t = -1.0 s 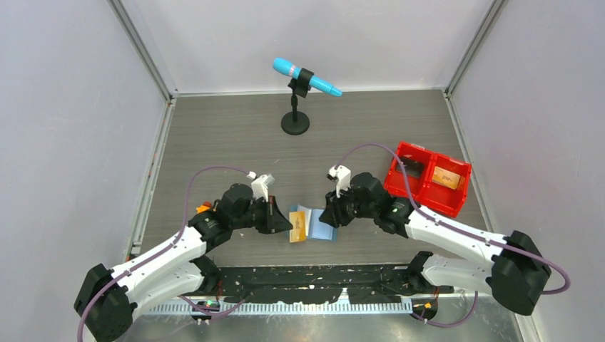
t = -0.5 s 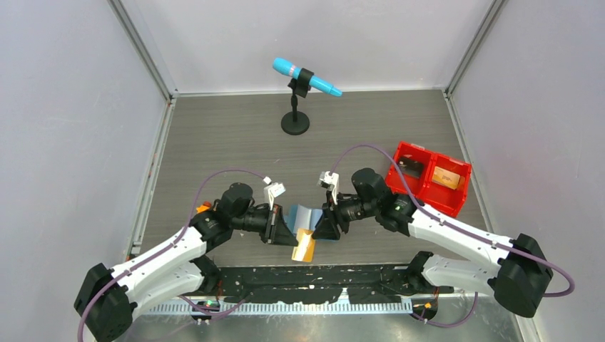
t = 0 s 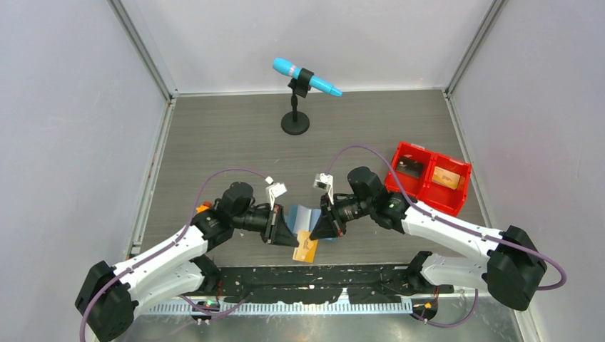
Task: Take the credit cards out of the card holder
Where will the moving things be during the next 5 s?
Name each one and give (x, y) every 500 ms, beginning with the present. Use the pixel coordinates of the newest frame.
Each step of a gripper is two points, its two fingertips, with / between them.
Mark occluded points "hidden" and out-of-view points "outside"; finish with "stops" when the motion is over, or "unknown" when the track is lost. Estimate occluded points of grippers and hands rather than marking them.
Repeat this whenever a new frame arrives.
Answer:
orange credit card: (305, 247) (306, 238) (332, 192) (411, 158) (448, 164) (452, 166) (445, 167) stops
robot's left gripper: (298, 243)/(298, 243) (287, 232)/(301, 239) (265, 217)/(288, 223) (251, 218)/(276, 227) (250, 220)/(274, 229) (250, 218)/(276, 225) (251, 218)/(277, 223) stops
robot's right gripper: (310, 237)/(311, 237) (311, 230)/(311, 230) (340, 187)/(341, 187) (418, 154)/(419, 154) (452, 165)/(453, 165) (455, 164)/(455, 165) (447, 162)/(448, 163) (445, 164)/(446, 164) (445, 164)/(445, 165) (444, 164)/(447, 165) (447, 163)/(451, 165)

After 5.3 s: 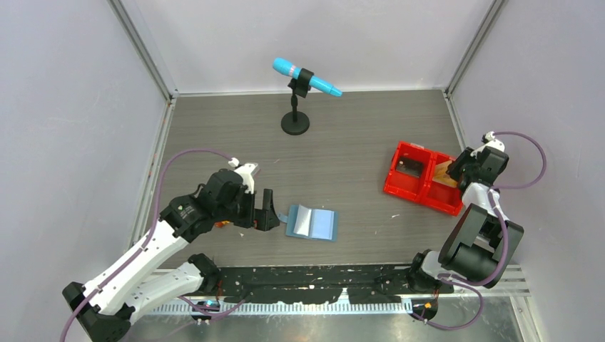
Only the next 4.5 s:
robot's left gripper: (253, 216)/(279, 221) (252, 216)/(278, 221) (253, 216)/(278, 221) (252, 216)/(277, 222) (251, 214)/(276, 220) (243, 207)/(270, 214) (235, 202)/(261, 209) (232, 203)/(258, 209) stops
robot's right gripper: (450, 166)/(455, 169) (454, 170)/(458, 173) (448, 166)/(452, 169) (446, 173)/(448, 174) (447, 173)/(450, 175) (431, 140)/(435, 142) (347, 155)/(368, 152) (353, 186)/(376, 180) (358, 188)/(382, 183) (359, 188)/(383, 183)

